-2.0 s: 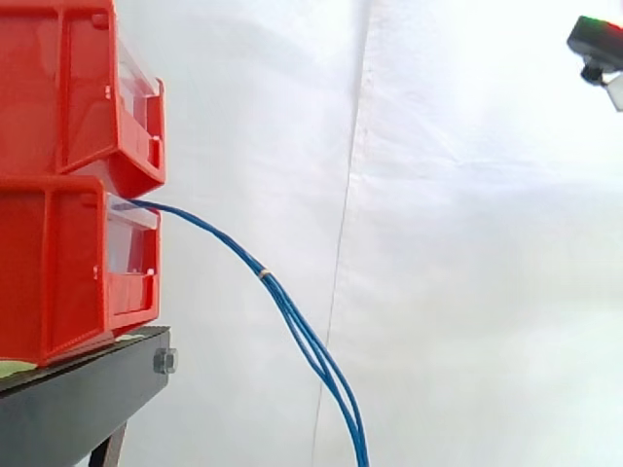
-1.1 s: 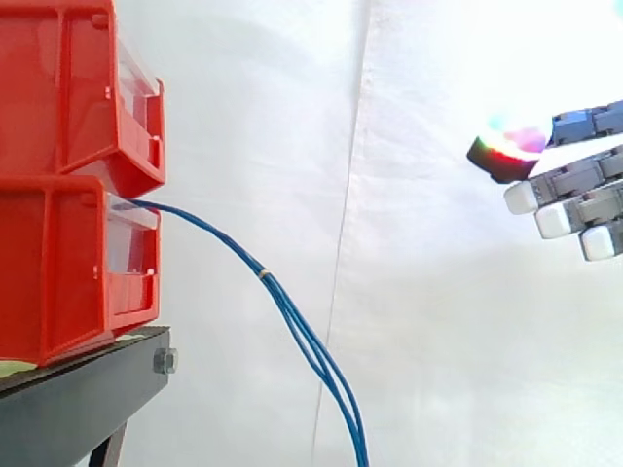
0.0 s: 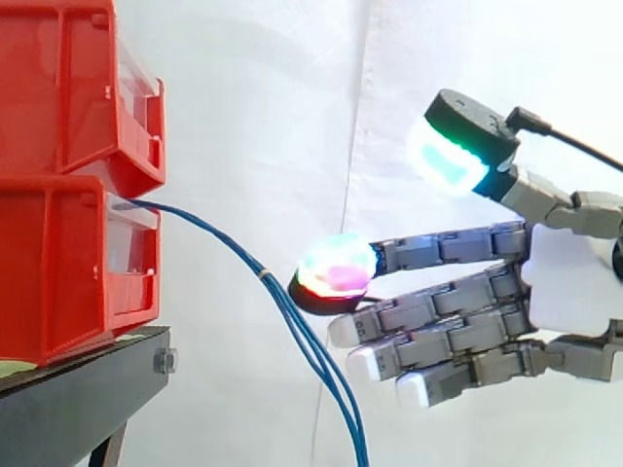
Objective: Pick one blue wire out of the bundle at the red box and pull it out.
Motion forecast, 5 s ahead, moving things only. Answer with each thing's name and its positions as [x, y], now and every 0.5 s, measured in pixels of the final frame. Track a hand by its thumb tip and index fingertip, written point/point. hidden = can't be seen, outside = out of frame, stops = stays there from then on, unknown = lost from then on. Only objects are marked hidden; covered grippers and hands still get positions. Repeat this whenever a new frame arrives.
blue wire with tan band: [278, 289] [278, 289] [280, 288] [277, 288] [271, 289] [276, 285] [283, 280] [289, 275] stops
plain blue wire: [275, 291] [275, 291] [276, 290] [272, 290] [267, 291] [273, 288] [280, 283] [286, 278] stops
plain blue wire: [280, 288] [280, 288] [282, 286] [280, 285] [275, 286] [280, 282] [286, 278] [291, 273] stops
five-fingered robot hand with glowing fingertips: [435, 163]/[326, 268] [393, 230]/[283, 342] [381, 258]/[267, 373] [352, 255]/[245, 364] [326, 267]/[231, 372] [312, 256]/[232, 349] [299, 245]/[227, 327] [278, 225]/[217, 301] [272, 211]/[218, 280] [294, 222]/[243, 286] [297, 222]/[259, 282]

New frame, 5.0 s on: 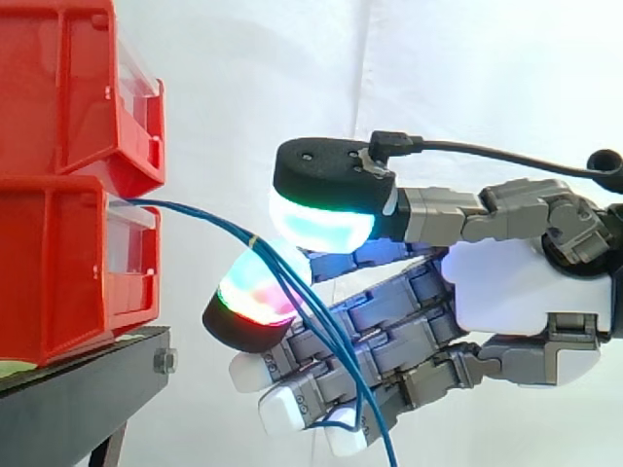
blue wire with tan band: [292, 272] [281, 277] [277, 277] [276, 277] [274, 276] [273, 277] [271, 279] [269, 279] [266, 280] [265, 282] [278, 271]
plain blue wire: [285, 275] [277, 280] [274, 281] [273, 281] [272, 280] [270, 282] [269, 283] [267, 284] [265, 285] [263, 286] [275, 274]
plain blue wire: [293, 270] [282, 276] [279, 277] [278, 276] [277, 275] [275, 277] [273, 278] [272, 279] [270, 280] [270, 282] [283, 271]
five-fingered robot hand with glowing fingertips: [297, 222]/[259, 282] [274, 228]/[238, 289] [268, 228]/[231, 288] [266, 225]/[227, 285] [263, 222]/[224, 282] [264, 226]/[227, 282] [261, 228]/[230, 284] [256, 230]/[229, 285] [250, 231]/[229, 286] [247, 243]/[226, 289] [249, 229]/[227, 272]

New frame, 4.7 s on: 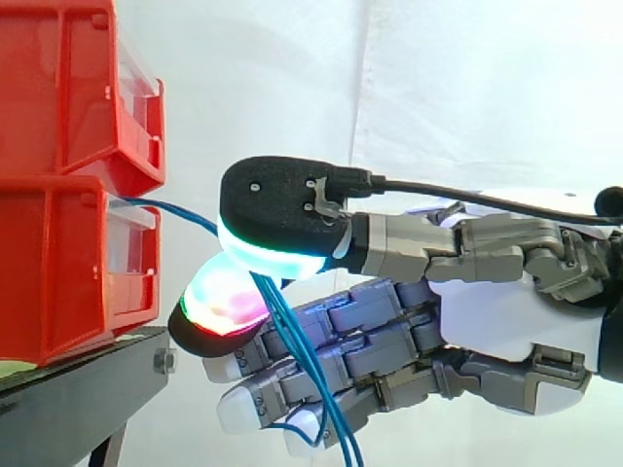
blue wire with tan band: [265, 283] [287, 263] [310, 243] [327, 269] [352, 254] [353, 255] [353, 256] [350, 261] [347, 261] stops
plain blue wire: [262, 286] [283, 266] [305, 246] [320, 271] [349, 256] [349, 256] [350, 256] [346, 262] [343, 264] [341, 262] [324, 267]
plain blue wire: [270, 283] [292, 262] [315, 241] [325, 270] [363, 257] [361, 257] [359, 257] [356, 263] [354, 261] stops
five-fingered robot hand with glowing fingertips: [245, 248]/[224, 291] [252, 216]/[229, 259] [259, 185]/[234, 227] [303, 238]/[278, 277] [331, 226]/[315, 269] [329, 223]/[317, 270] [328, 220]/[318, 271] [332, 233]/[316, 274] [330, 223]/[314, 274] [327, 221]/[313, 272] [341, 255]/[309, 270]

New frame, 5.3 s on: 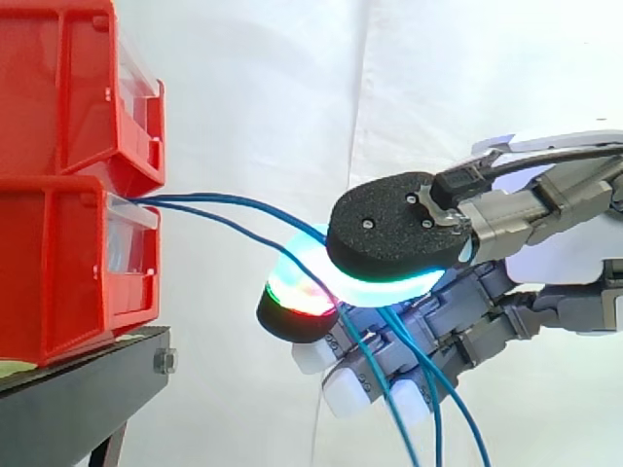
blue wire with tan band: [342, 259] [343, 255] [343, 253] [336, 257] [336, 253] [338, 246] [340, 240] [338, 243] [334, 245] [332, 237] [330, 228]
plain blue wire: [308, 271] [275, 278] [275, 278] [273, 280] [274, 280] [275, 279] [276, 278] [275, 279] [273, 280] [268, 282] [263, 285]
plain blue wire: [349, 264] [349, 257] [349, 256] [342, 262] [343, 258] [346, 252] [349, 246] [345, 248] [335, 254] [304, 266] [273, 279]
five-fingered robot hand with glowing fingertips: [354, 282]/[306, 268] [325, 203]/[309, 268] [325, 219]/[310, 267] [329, 234]/[308, 267] [327, 228]/[307, 263] [324, 216]/[306, 256] [321, 205]/[306, 250] [322, 212]/[306, 251] [324, 219]/[307, 251] [323, 213]/[309, 245] [322, 206]/[311, 240]

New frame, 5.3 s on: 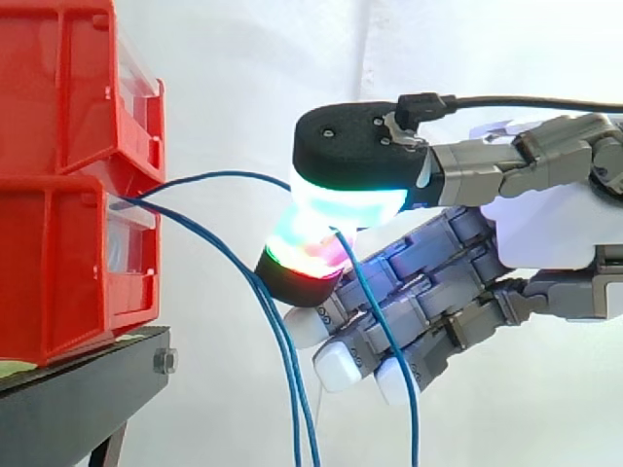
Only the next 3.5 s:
blue wire with tan band: [328, 223] [343, 225] [358, 227] [370, 228] stops
five-fingered robot hand with glowing fingertips: [321, 201]/[312, 236] [338, 207]/[332, 244] [355, 213]/[352, 252] [369, 218]/[368, 257] stops

